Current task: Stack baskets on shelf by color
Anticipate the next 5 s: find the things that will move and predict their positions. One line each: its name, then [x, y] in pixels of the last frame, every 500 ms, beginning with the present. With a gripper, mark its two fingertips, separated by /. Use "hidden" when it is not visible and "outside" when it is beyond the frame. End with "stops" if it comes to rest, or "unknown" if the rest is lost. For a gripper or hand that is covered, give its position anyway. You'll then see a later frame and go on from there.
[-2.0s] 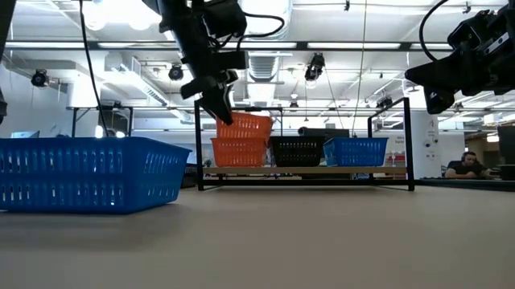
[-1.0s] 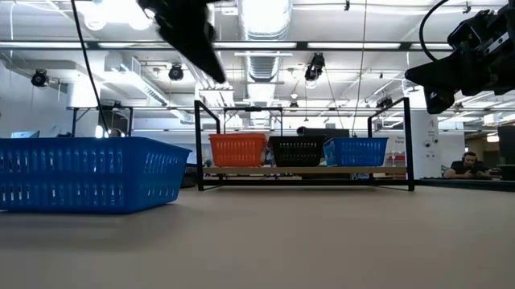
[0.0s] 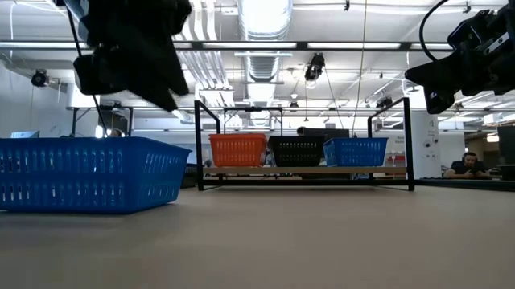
blue plastic basket: [85, 174] [84, 174] [131, 163] [270, 146] [344, 145] [358, 147] [349, 146] [345, 146] [341, 152] [337, 159] [344, 156]
robot's left gripper: [177, 109]/[186, 96] [175, 155]/[191, 141] [170, 187]/[181, 182] [322, 100]/[322, 100] [424, 123]/[424, 123] [416, 127]/[416, 127] [387, 132]/[387, 132] [384, 139]/[384, 139] [376, 150]/[376, 150] [380, 149]/[380, 149] [361, 116]/[377, 114]
robot's right gripper: [412, 77]/[412, 77] [412, 77]/[412, 77] [412, 77]/[412, 77] [412, 77]/[412, 77] [412, 77]/[412, 77] [411, 58]/[411, 58] [420, 72]/[420, 73] [409, 95]/[389, 96] [396, 117]/[383, 116] [388, 134]/[385, 133] [403, 143]/[402, 143]

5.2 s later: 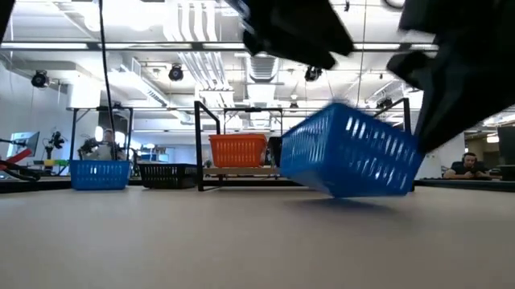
blue plastic basket: [351, 152] [347, 90] [345, 52] [351, 106] [356, 128] [357, 145] stops
orange plastic basket: hidden hidden hidden hidden hidden hidden hidden hidden hidden [503, 131] [376, 119]
robot's left gripper: [335, 69]/[351, 58] [280, 62]/[295, 55] [256, 68]/[272, 66] [252, 57]/[268, 53] [252, 57]/[268, 53] [253, 57]/[269, 53] [252, 57]/[268, 53] [252, 56]/[268, 52] [252, 57]/[268, 52] [251, 30]/[266, 19] outside
robot's right gripper: [419, 127]/[419, 127] [421, 50]/[421, 50] [388, 40]/[388, 40] [379, 87]/[379, 87] [382, 107]/[382, 107] [378, 105]/[373, 101] [424, 53]/[410, 56] outside outside outside [356, 76]/[356, 76]

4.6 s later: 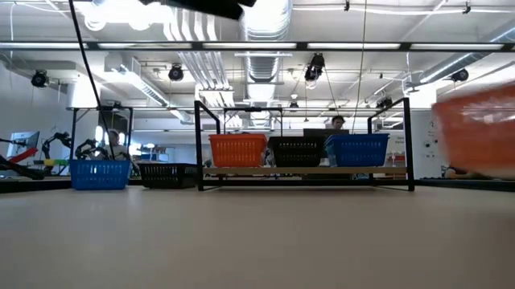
orange plastic basket: [503, 131] [344, 116] [277, 108] [281, 99] [291, 87] [290, 87] [291, 85] [293, 84] [310, 74] [307, 74] [293, 77]
robot's left gripper: [243, 13]/[257, 0] outside [203, 45]/[172, 66] [216, 99]/[185, 116] [221, 95]/[202, 105] [228, 80]/[203, 97] [227, 129]/[194, 148] [222, 118]/[220, 119] [228, 90]/[228, 90] [231, 77]/[231, 77] [225, 98]/[225, 98]
robot's right gripper: outside [331, 73]/[331, 73] [330, 70]/[330, 70] [349, 60]/[349, 60] [374, 50]/[373, 50] [372, 54]/[372, 54] [373, 55]/[373, 55] [378, 49]/[363, 47] [438, 17]/[396, 14] [439, 40]/[408, 28] [390, 32]/[364, 10]

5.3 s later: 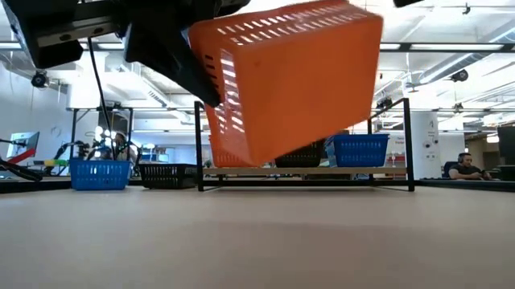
orange plastic basket: [283, 79] [253, 51] [239, 97] [238, 111] [238, 126] [237, 134] [237, 141] [237, 147] [235, 146] [236, 146] [239, 146]
robot's left gripper: [223, 102]/[223, 102] [225, 59]/[225, 59] [231, 96]/[231, 96] [225, 123]/[225, 123] [223, 127]/[223, 127] [224, 127]/[222, 130] [227, 127]/[227, 127] [255, 132]/[254, 133] [256, 124]/[255, 125] [250, 134]/[253, 136] [248, 139]/[248, 139]
robot's right gripper: [401, 11]/outside [424, 43]/[403, 24] [458, 30]/[431, 17] [470, 39]/[441, 26] [469, 40]/[441, 26] [469, 39]/[441, 26] [469, 40]/[441, 26] [470, 40]/[441, 27] [470, 40]/[441, 28] [475, 40]/[445, 27] [481, 43]/[449, 30]

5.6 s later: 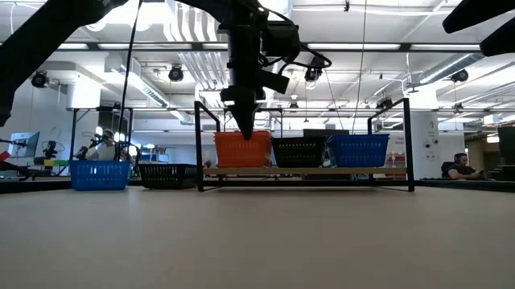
robot's left gripper: [248, 139]/[247, 139] [257, 114]/[255, 115] [298, 129]/[297, 131] [299, 138]/[299, 140] [297, 147]/[297, 147] [299, 144]/[299, 144] [283, 117]/[283, 117] [206, 39]/[204, 33] [92, 112]/[94, 112] [103, 146]/[109, 151] [95, 177]/[99, 183]
robot's right gripper: [483, 50]/[451, 36] outside/[495, 15] outside/[508, 8] outside/[508, 8] outside/[508, 8] outside/[508, 8] outside/[509, 8] outside/[507, 14] outside outside outside

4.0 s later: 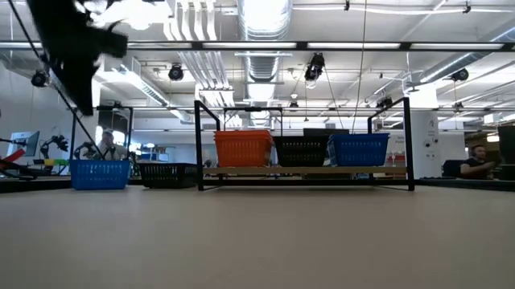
blue plastic basket: [100, 174] [100, 174] [101, 174] [75, 161] [209, 134] [414, 138] [427, 163] [430, 174] [430, 144] [405, 44] [360, 89]
robot's left gripper: [92, 112]/[94, 112] [103, 146]/[109, 151] [95, 177]/[99, 183] [76, 174]/[77, 174] [218, 145]/[218, 145] [446, 152]/[446, 152] [436, 169]/[452, 166] [437, 168]/[455, 164] [421, 88]/[436, 77] [255, 17]/[261, 9] [230, 83]/[236, 73]
robot's right gripper: outside outside outside outside outside outside outside [484, 121]/[448, 117] [490, 141]/[489, 141] [468, 47]/[468, 47] [387, 77]/[386, 77]

